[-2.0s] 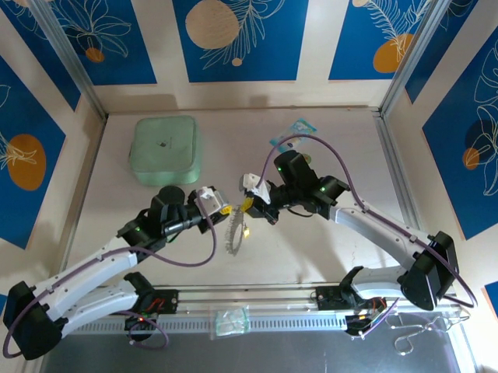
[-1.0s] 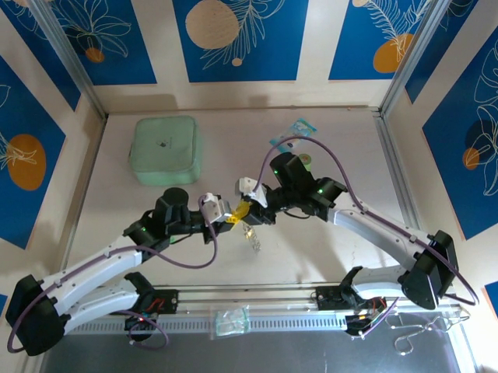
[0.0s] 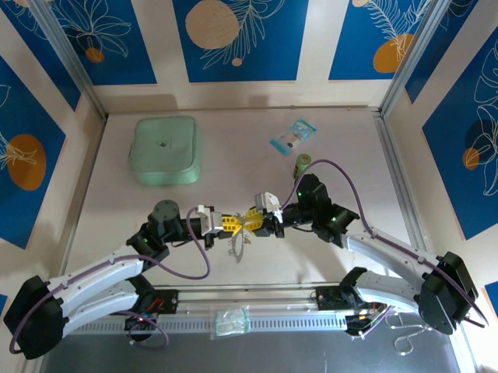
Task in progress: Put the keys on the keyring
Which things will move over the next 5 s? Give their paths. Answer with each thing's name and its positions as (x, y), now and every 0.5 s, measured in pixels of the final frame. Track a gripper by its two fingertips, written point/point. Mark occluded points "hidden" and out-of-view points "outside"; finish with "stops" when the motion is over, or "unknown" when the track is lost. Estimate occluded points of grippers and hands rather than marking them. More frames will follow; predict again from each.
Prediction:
large metal keyring disc: (238, 237) (244, 233) (236, 223) (225, 217) (211, 193) (190, 189) (174, 186) stops
key with yellow tag: (247, 240) (248, 235) (241, 226) (234, 219) (222, 208) hidden hidden hidden hidden hidden hidden
robot's left gripper: (241, 224)/(241, 224) (234, 218)/(234, 218) (230, 211)/(230, 211) (222, 197)/(222, 197) (190, 179)/(190, 179) (161, 173)/(161, 173) stops
robot's right gripper: (244, 227)/(244, 220) (247, 226)/(247, 216) (252, 221)/(253, 211) (251, 221)/(252, 211) (225, 250)/(226, 241) (188, 229)/(193, 224) (177, 238)/(185, 236) (169, 227)/(176, 226) (166, 225)/(171, 225) (168, 226)/(171, 226) (179, 229)/(179, 229)

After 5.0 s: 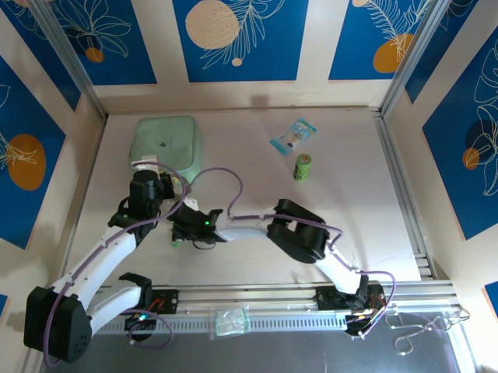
large metal keyring disc: (174, 185) (192, 196) (211, 209) (226, 218) stops
key with green tag: (174, 239) (202, 237) (232, 236) (255, 235) (255, 237) (254, 239) (254, 237) stops
robot's left gripper: (161, 174)/(161, 174) (175, 171)/(175, 171) (217, 195)/(217, 195) (224, 204)/(224, 204) (223, 206)/(223, 206) stops
robot's right gripper: (180, 229)/(180, 229) (229, 222)/(229, 222) (256, 218)/(257, 218) (255, 233)/(255, 233) (255, 233)/(255, 233) stops

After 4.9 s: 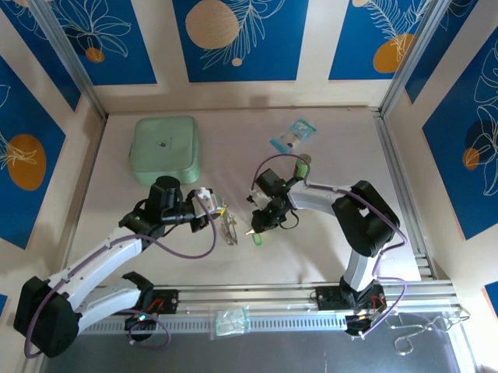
key with green tag: (254, 237) (253, 223) (250, 211) (238, 211) (232, 212) (230, 210) (228, 209) (229, 208) (230, 208) (234, 206) (236, 204)
robot's right gripper: (257, 231)/(259, 230) (257, 229)/(258, 229) (254, 205)/(254, 205) (239, 206)/(239, 206) (231, 207)/(231, 207) (229, 205)/(229, 205) (230, 202)/(230, 202) (232, 201)/(232, 201) (233, 202)/(233, 202) (238, 192)/(238, 192) (238, 197)/(238, 197)

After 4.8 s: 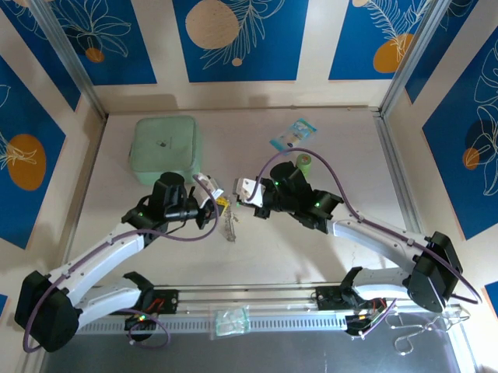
large metal keyring disc: (229, 217) (231, 218) (233, 218) (233, 219) (233, 219) (233, 219) (233, 217) (237, 220) stops
key with green tag: (237, 204) (236, 205) (236, 206) hidden hidden hidden hidden (242, 211) (242, 212) stops
key with yellow tag: (235, 218) (238, 218) (241, 218) (241, 218) (241, 218) (240, 218) (237, 221) (243, 221) (245, 222) stops
robot's right gripper: (239, 196)/(239, 196) (237, 199)/(237, 199) (237, 198)/(237, 198) (236, 200)/(236, 200) (236, 201)/(236, 201) (236, 205)/(236, 204) (237, 213)/(238, 204) (250, 202)/(251, 194) (241, 205)/(242, 199) (241, 208)/(242, 201) (243, 209)/(244, 204)

